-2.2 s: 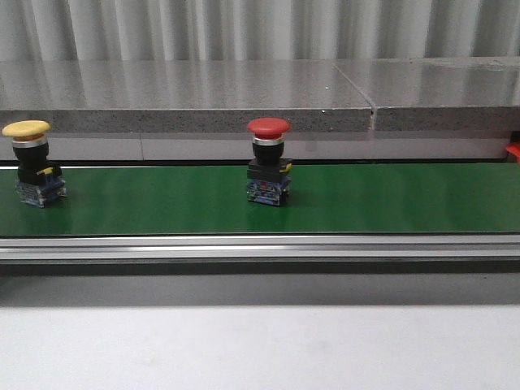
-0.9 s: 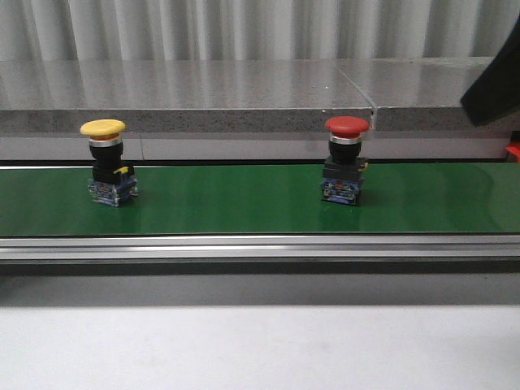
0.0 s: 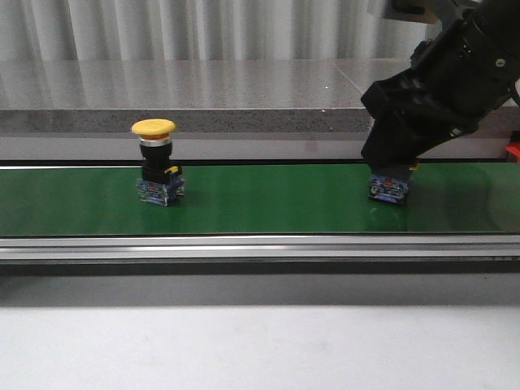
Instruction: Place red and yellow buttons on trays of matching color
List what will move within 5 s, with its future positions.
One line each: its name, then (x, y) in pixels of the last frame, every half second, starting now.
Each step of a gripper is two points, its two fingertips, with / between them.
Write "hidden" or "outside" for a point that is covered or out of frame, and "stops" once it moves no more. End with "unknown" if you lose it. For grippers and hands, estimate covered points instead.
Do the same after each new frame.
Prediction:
red push button: (393, 160) (482, 55) hidden hidden hidden hidden hidden hidden hidden hidden hidden
yellow push button: (158, 163) (187, 163) (217, 162) (247, 162) (277, 161) (304, 161) (331, 161) (361, 160) (392, 160) (422, 159) (451, 159)
robot's right gripper: (383, 161)/(407, 158) (473, 58)/(499, 60) outside outside outside outside outside outside outside (471, 133)/(508, 126) (444, 148)/(483, 142)

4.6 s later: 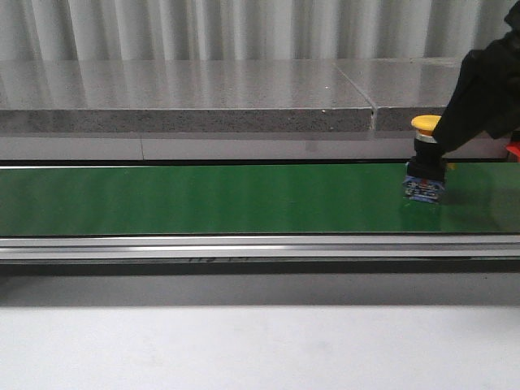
yellow push button: (427, 159) (457, 158) (488, 140) hidden hidden hidden hidden hidden hidden hidden hidden
robot's right gripper: (463, 144)/(500, 136) (445, 146)/(482, 140) (460, 133)/(484, 131) outside outside outside outside outside outside outside outside

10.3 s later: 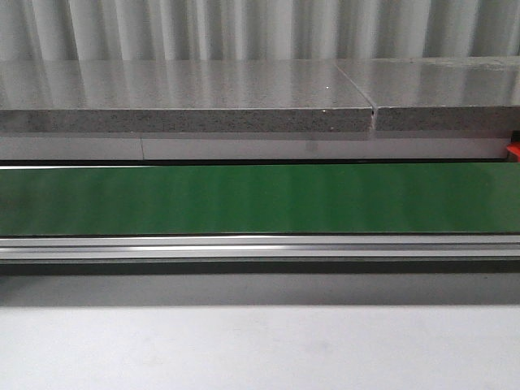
red push button: hidden hidden hidden hidden (16, 162) (43, 161) (71, 161) (100, 160) (129, 160) (156, 160) (183, 160)

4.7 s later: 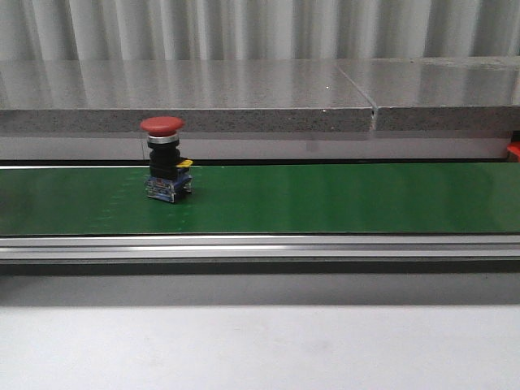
red push button: (167, 160) (194, 159) (222, 159) (249, 159) (277, 159) (305, 158) (334, 158) (363, 158) (394, 153) (426, 147) hidden
yellow push button: hidden hidden (2, 167) (27, 166) (51, 166) (76, 166) (106, 166) (135, 165) (164, 165) (192, 164) (221, 164)
robot's right gripper: outside outside outside outside outside outside outside (474, 105)/outside (401, 148)/(448, 145) (409, 153)/(435, 151) outside

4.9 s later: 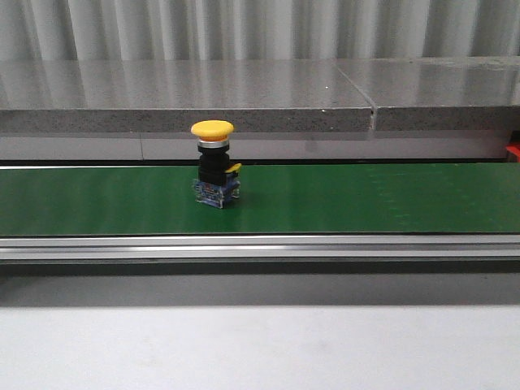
yellow push button: (215, 164) (244, 164) (273, 163) (301, 163) (329, 163) (359, 163) (391, 163) (421, 162) (448, 162) (476, 162) hidden
robot's right gripper: outside outside outside outside outside outside outside outside (483, 131)/outside (476, 156)/(501, 155) outside

